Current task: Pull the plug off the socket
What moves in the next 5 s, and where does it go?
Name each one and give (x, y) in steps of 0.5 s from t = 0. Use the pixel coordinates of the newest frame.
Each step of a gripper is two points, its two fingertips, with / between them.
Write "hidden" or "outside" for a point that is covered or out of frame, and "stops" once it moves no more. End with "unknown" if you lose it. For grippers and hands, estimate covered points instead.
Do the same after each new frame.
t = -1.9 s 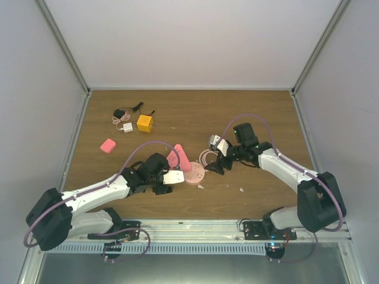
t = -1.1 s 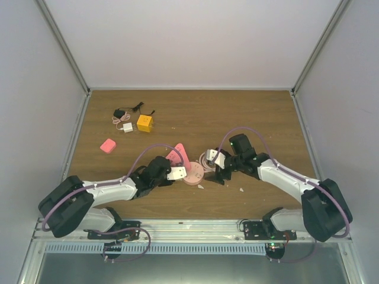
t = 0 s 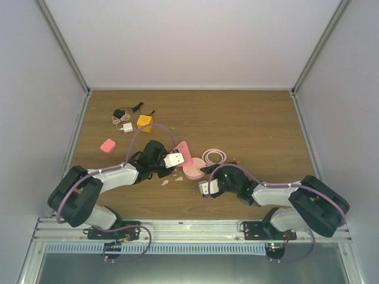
pink triangular plug adapter: (179, 156) (179, 156) (180, 156) (180, 155) (180, 155) (180, 155) (180, 155) (180, 155) (179, 154) (176, 147) (171, 141)
robot's left gripper: (173, 159)/(176, 165) (173, 159)/(176, 165) (173, 159)/(176, 166) (169, 160)/(175, 174) (174, 158)/(178, 170) (175, 159)/(177, 166) (175, 159)/(177, 165) (175, 159)/(176, 165) (174, 157)/(176, 163) (170, 149)/(173, 155) (167, 144)/(170, 150)
robot's right gripper: (204, 185)/(201, 169) (203, 179)/(200, 170) (200, 175)/(198, 168) (201, 173)/(199, 169) (201, 174)/(199, 169) (201, 174)/(199, 169) (201, 174)/(199, 169) (201, 174)/(199, 170) (201, 174)/(200, 170) (203, 177)/(201, 170) (202, 182)/(198, 166)

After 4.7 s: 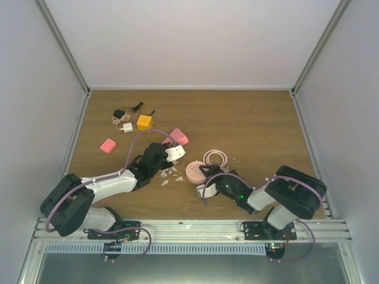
pink triangular plug adapter: (174, 141) (169, 141) (155, 140) (139, 143) (133, 147) stops
round pink socket with cord: (197, 172) (196, 172) (196, 173) (196, 172) (196, 172) (196, 172) (196, 172) (200, 163) (205, 153) (226, 133) (254, 126)
robot's left gripper: (169, 143)/(172, 149) (164, 142)/(168, 148) (151, 141)/(156, 146) (133, 147)/(137, 152) (127, 149)/(131, 154) (128, 150)/(133, 157) (130, 149)/(142, 166) (135, 141)/(149, 158) (135, 138)/(150, 155) (135, 136)/(151, 152) (135, 135)/(151, 152)
robot's right gripper: (203, 179)/(200, 167) (202, 184)/(197, 166) (201, 190)/(196, 170) (196, 186)/(193, 164) (196, 187)/(193, 164) (195, 187)/(192, 165) (194, 189)/(190, 167) (192, 189)/(188, 168) (200, 164)/(201, 144) (220, 140)/(229, 126) (247, 134)/(260, 123)

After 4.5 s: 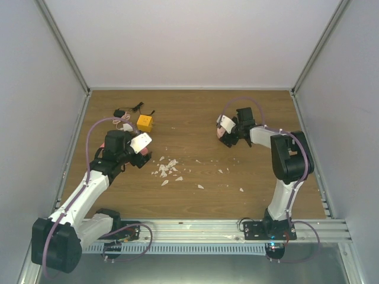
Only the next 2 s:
round pink socket with cord: (227, 132) (256, 125) (263, 128) stops
robot's left gripper: (135, 135)/(151, 152) (135, 135)/(151, 152) (137, 134)/(153, 150) (136, 110)/(152, 122) (108, 105)/(126, 109)
robot's right gripper: (221, 140)/(230, 126) (248, 134)/(261, 123) (255, 134)/(270, 124) (258, 99)/(276, 87) (250, 116)/(266, 104)

